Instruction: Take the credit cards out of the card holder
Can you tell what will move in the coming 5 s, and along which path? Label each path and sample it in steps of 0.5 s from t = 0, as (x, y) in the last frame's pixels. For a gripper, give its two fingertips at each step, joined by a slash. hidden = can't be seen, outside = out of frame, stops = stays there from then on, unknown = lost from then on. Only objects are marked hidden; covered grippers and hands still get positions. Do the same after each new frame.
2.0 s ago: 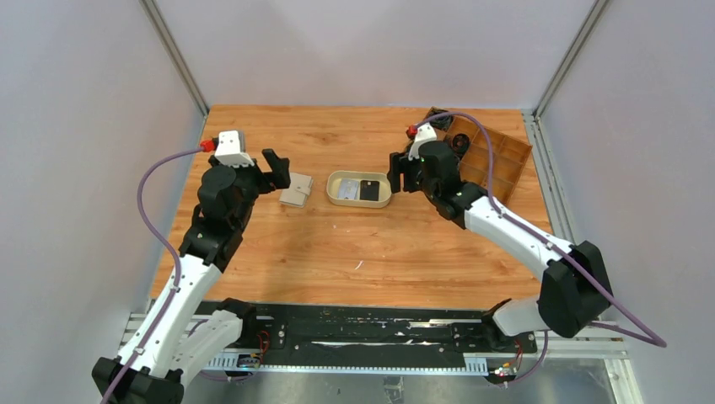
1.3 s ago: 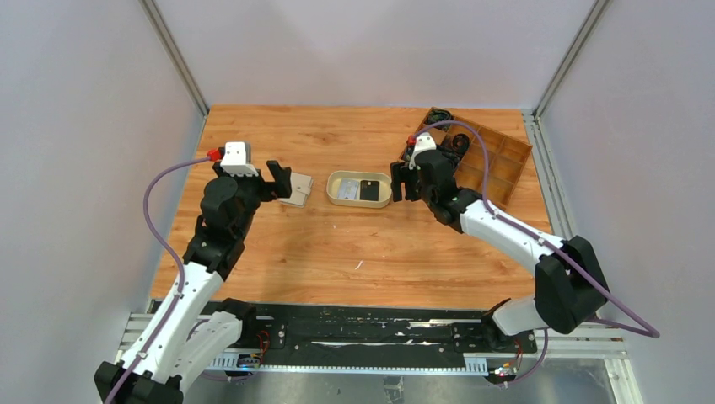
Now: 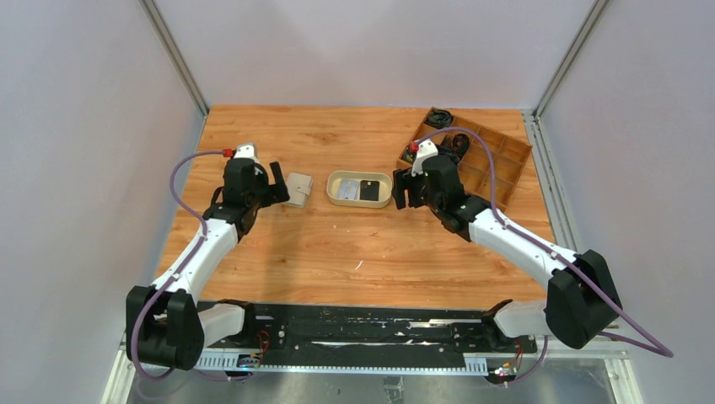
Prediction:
beige card holder: (296, 190) (296, 190) (296, 190) (296, 190) (296, 190) (298, 189) (302, 197) (307, 213) (312, 230) (316, 243) (316, 243)
robot's left gripper: (255, 193)/(285, 186) (258, 191)/(285, 182) (256, 200)/(281, 189) (264, 203)/(285, 193) (275, 193)/(289, 186) (285, 192)/(289, 190) (290, 196)/(290, 196) (302, 224)/(302, 224) (305, 242)/(305, 242) stops
robot's right gripper: (394, 191)/(416, 184) (394, 191)/(415, 184) (392, 194)/(413, 186) (391, 197)/(411, 189) (391, 200)/(411, 191) (391, 200)/(411, 192) (391, 200)/(410, 192) (371, 223)/(387, 212) (355, 251)/(371, 236) (350, 250)/(367, 235) (345, 247)/(361, 231)

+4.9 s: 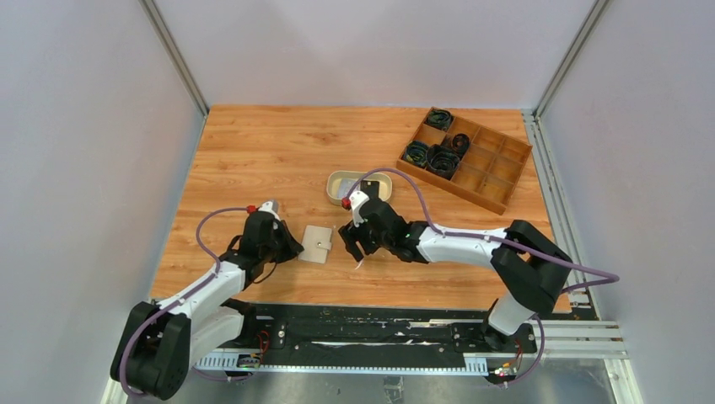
robot's left gripper: (302, 247)/(302, 247) (303, 246)/(303, 246) (303, 246)/(303, 246) (304, 245)/(304, 245) (305, 244)/(305, 244) (307, 244)/(307, 244) (307, 245)/(308, 245) (301, 237)/(319, 233) (314, 245)/(332, 242) (324, 235)/(342, 235) (319, 243)/(337, 243)
robot's right gripper: (347, 248)/(364, 232) (329, 250)/(342, 234) (320, 250)/(328, 239) (318, 249)/(327, 237) (318, 238)/(318, 238) (327, 237)/(327, 237) (337, 229)/(337, 229) (340, 234)/(340, 234) (339, 226)/(339, 226) stops

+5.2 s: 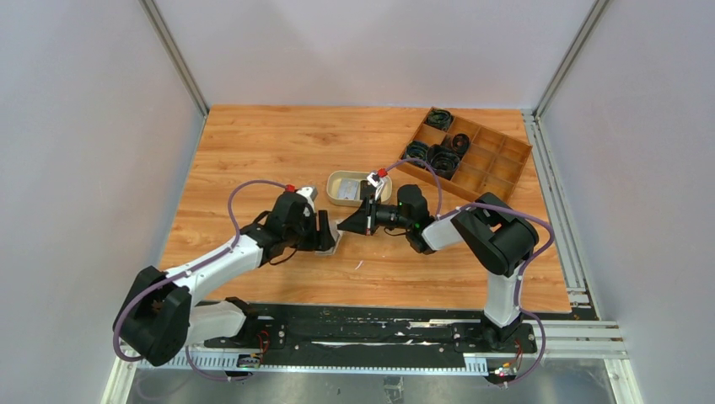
beige card holder: (327, 238) (327, 235) (327, 233) (333, 232) (343, 234) (353, 235) stops
robot's left gripper: (316, 241)/(334, 241) (308, 237)/(327, 237) (307, 232)/(322, 231) (311, 220)/(316, 220) (320, 219)/(320, 219) (323, 237)/(323, 237) (316, 241)/(330, 238) (319, 239)/(337, 236) (336, 235)/(346, 232) (340, 234)/(343, 233) (343, 234)/(343, 234)
robot's right gripper: (339, 226)/(339, 226) (339, 226)/(339, 226) (339, 227)/(339, 227) (339, 227)/(339, 227) (349, 227)/(349, 227) (378, 219)/(378, 219) stops

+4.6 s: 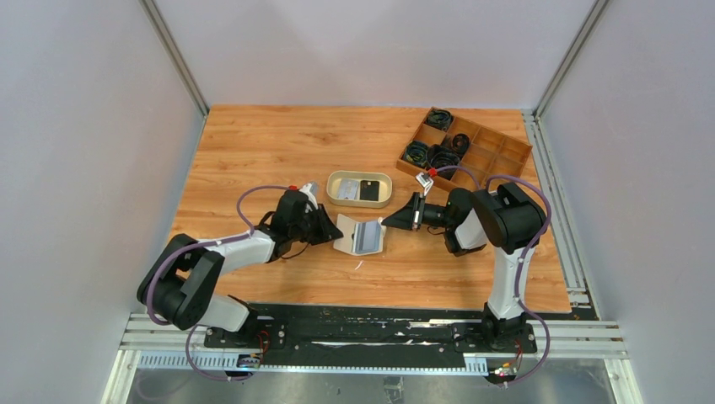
beige card holder: (359, 235) (359, 237) (359, 239) (363, 237) (364, 237) (365, 237) (369, 236) (372, 235) (374, 235) stops
robot's left gripper: (341, 234)/(343, 233) (342, 234)/(342, 234) (337, 237)/(337, 237) (342, 239)/(342, 239) (343, 238)/(343, 238) (343, 239)/(343, 239) (348, 238)/(349, 238) (350, 238)/(350, 238) (354, 237)/(354, 237) stops
robot's right gripper: (382, 222)/(382, 222) (383, 221)/(383, 221) (377, 201)/(390, 194) (375, 226)/(392, 220) (371, 233)/(389, 229) (368, 230)/(385, 227) (361, 235)/(376, 231) (360, 238)/(375, 234) (359, 243)/(373, 238) (369, 238)/(382, 234) (382, 234)/(396, 229)

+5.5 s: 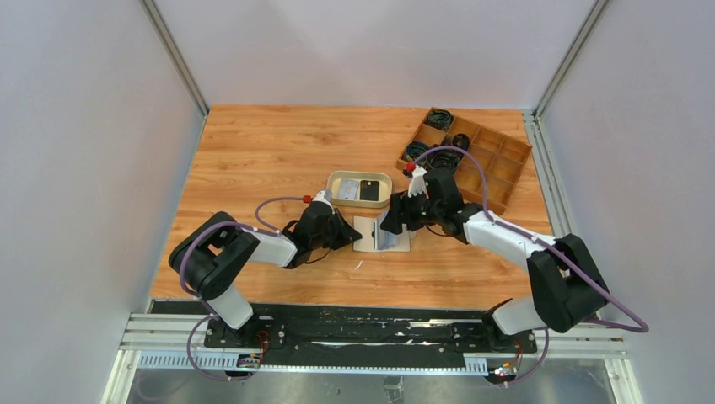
robot's right gripper: (381, 226)/(397, 220) (390, 240)/(408, 228) (390, 249)/(408, 236) (388, 247)/(406, 235) (395, 237)/(415, 227) (381, 234)/(401, 222) (358, 232)/(378, 225) (359, 232)/(379, 226) (362, 232)/(382, 225) (369, 234)/(390, 226) (375, 233)/(396, 222)

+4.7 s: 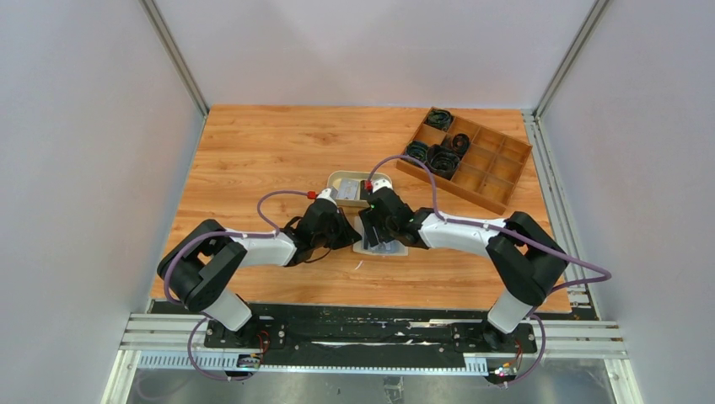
robot's right gripper: (372, 235)/(392, 226) (376, 231)/(397, 219) (372, 223)/(399, 209) (376, 235)/(397, 231) (371, 233)/(391, 230) (366, 228)/(382, 228) (370, 224)/(380, 229) (369, 232)/(377, 241) (369, 228)/(373, 239) stops

